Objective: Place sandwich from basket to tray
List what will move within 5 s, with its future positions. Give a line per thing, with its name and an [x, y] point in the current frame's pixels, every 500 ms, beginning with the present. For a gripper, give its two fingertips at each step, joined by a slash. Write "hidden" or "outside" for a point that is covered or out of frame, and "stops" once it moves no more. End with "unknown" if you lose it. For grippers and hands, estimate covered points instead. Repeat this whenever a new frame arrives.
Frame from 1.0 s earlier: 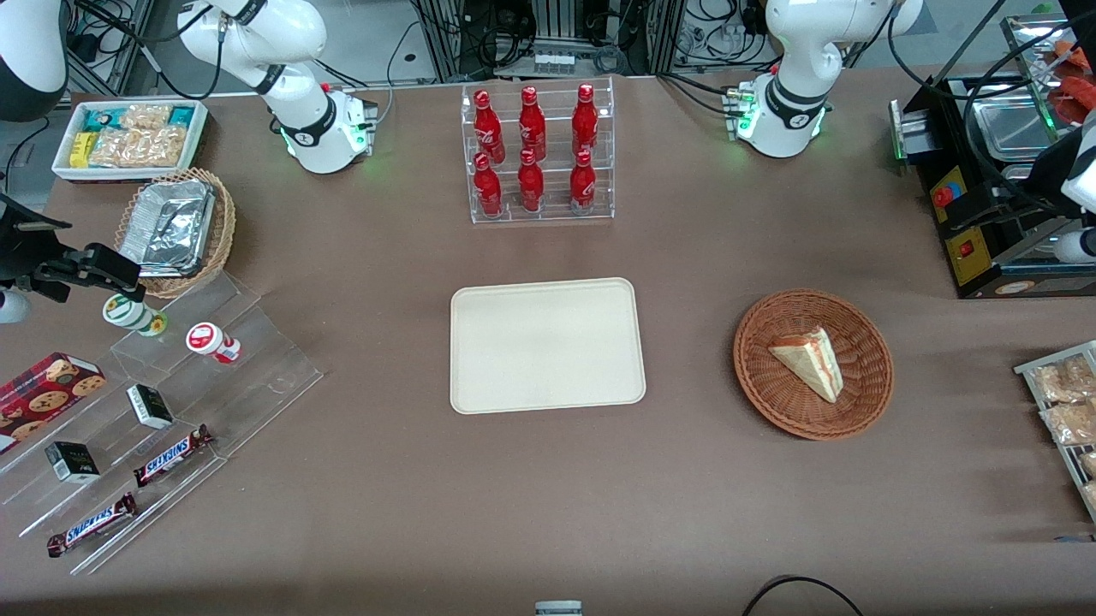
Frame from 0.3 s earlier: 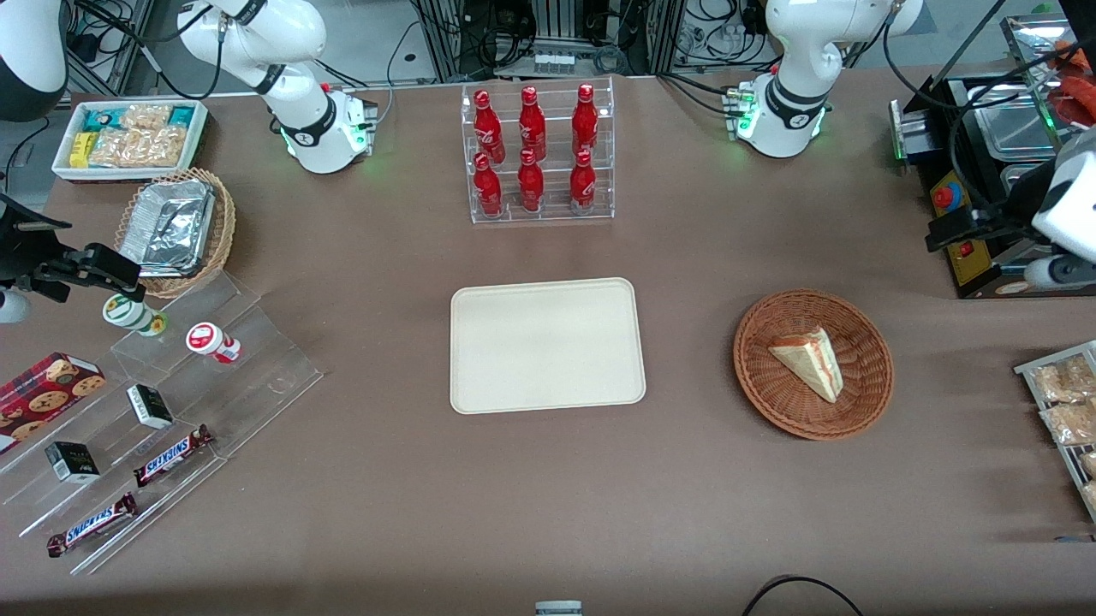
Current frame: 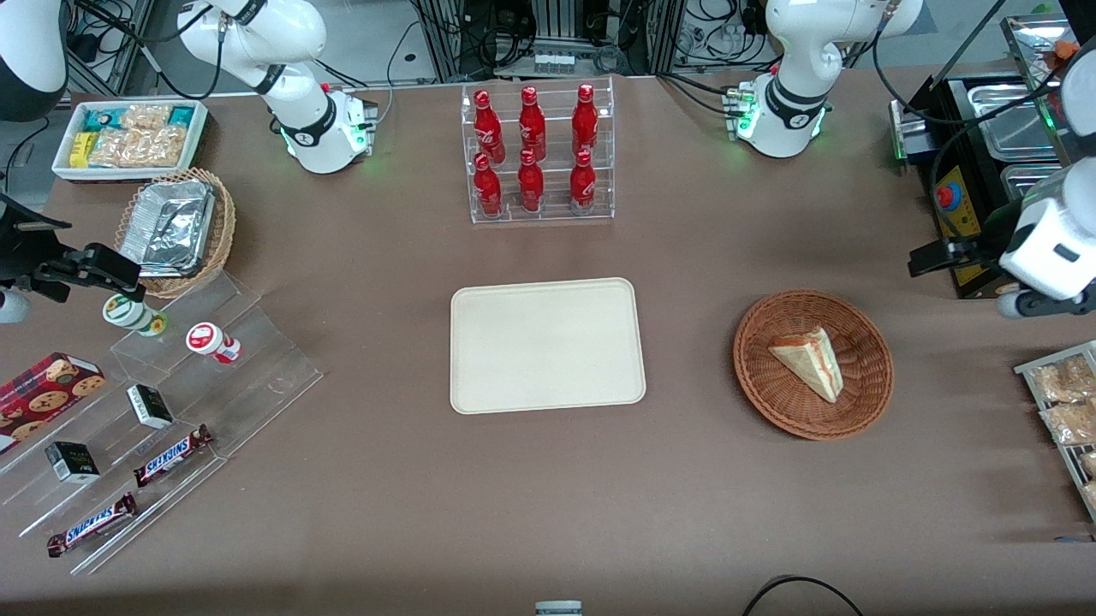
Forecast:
triangular sandwich: [810, 363] [810, 363] [810, 363] [810, 363] [810, 363] [810, 363] [810, 363] [810, 362] [808, 349] [732, 342] [646, 336]
gripper: [914, 269]/[979, 260] [882, 295]/[939, 284] [858, 318]/[905, 297] [837, 342]/[865, 305] [822, 348]/[849, 311] [812, 359]/[839, 323] [805, 369]/[830, 334] [804, 361]/[816, 343] [810, 342]/[816, 334] [750, 326]/[757, 322] [641, 312]/[648, 310]

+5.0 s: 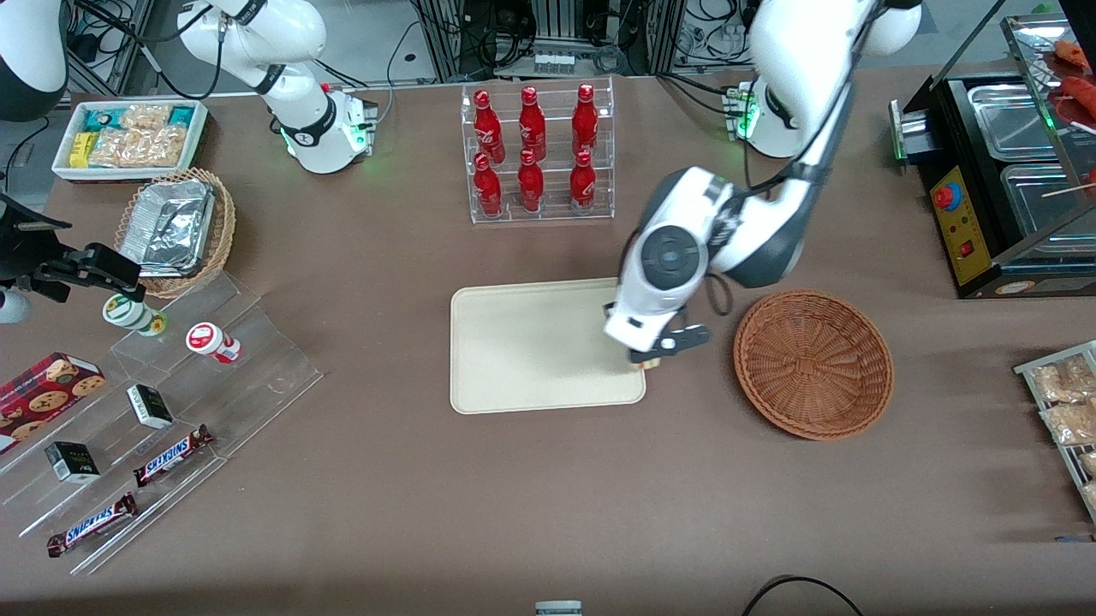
triangular sandwich: [642, 335] [573, 333] [551, 336] [560, 346] stops
gripper: [637, 313]/[645, 310] [563, 311]/[570, 310] [549, 317]/[556, 315] [559, 328]/[566, 327] [561, 330]/[567, 328] [560, 332]/[567, 330] [547, 337]/[578, 328] [544, 326]/[593, 313] [621, 313]/[677, 305] [749, 321]/[808, 315] [809, 289]/[870, 285]

